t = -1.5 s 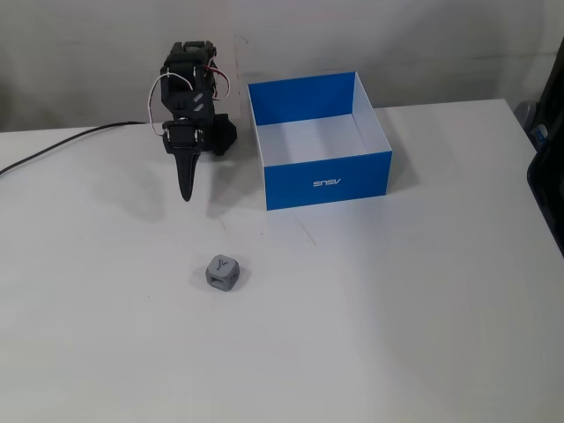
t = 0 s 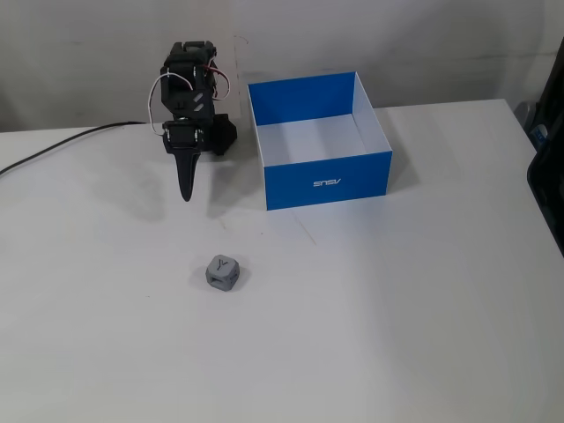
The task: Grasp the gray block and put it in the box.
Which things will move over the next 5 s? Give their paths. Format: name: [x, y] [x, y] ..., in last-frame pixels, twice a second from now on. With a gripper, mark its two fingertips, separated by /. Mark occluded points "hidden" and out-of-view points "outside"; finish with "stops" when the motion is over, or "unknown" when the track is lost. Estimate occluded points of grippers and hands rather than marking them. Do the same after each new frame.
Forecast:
black robot gripper: [187, 201]/[187, 198] [186, 201]/[186, 198] [186, 201]/[186, 198] [189, 194]/[186, 193] [191, 184]/[182, 182] [196, 192]/[179, 187] [225, 219]/[201, 211] [239, 241]/[214, 230] [222, 253]/[216, 237] [208, 261]/[215, 242] [212, 270]/[223, 249]

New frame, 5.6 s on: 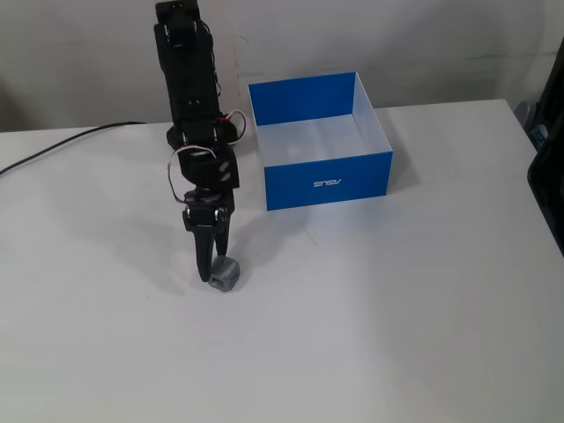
gray block: [223, 273] [222, 278] [224, 270] [223, 253] [235, 221] [267, 174] [298, 127] [307, 108] [305, 101] [321, 121] [345, 148]
black robot gripper: [205, 281]/[222, 257] [211, 291]/[224, 266] [216, 281]/[226, 259] [217, 263]/[225, 242] [234, 229]/[234, 212] [272, 180]/[261, 167] [310, 131]/[288, 122] [322, 108]/[295, 104] [321, 100]/[294, 100] [322, 100]/[295, 101] [315, 103]/[296, 104]

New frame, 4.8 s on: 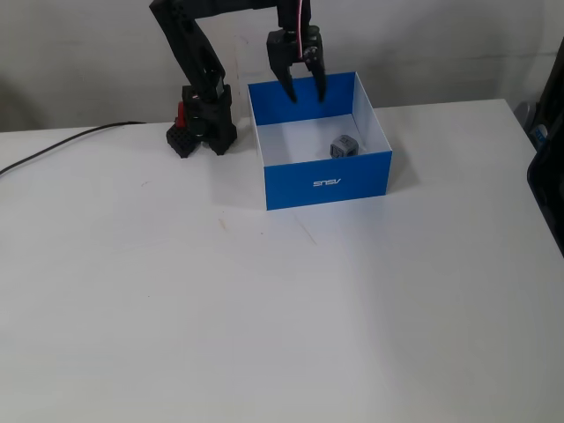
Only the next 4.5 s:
black robot gripper: [322, 101]/[295, 102] [304, 105]/[296, 106] [281, 132]/[275, 132] [259, 158]/[254, 157] [236, 179]/[233, 178] [220, 190]/[218, 189] [215, 201]/[213, 198] [208, 206]/[207, 203] [203, 204]/[202, 202] [200, 201]/[199, 198]

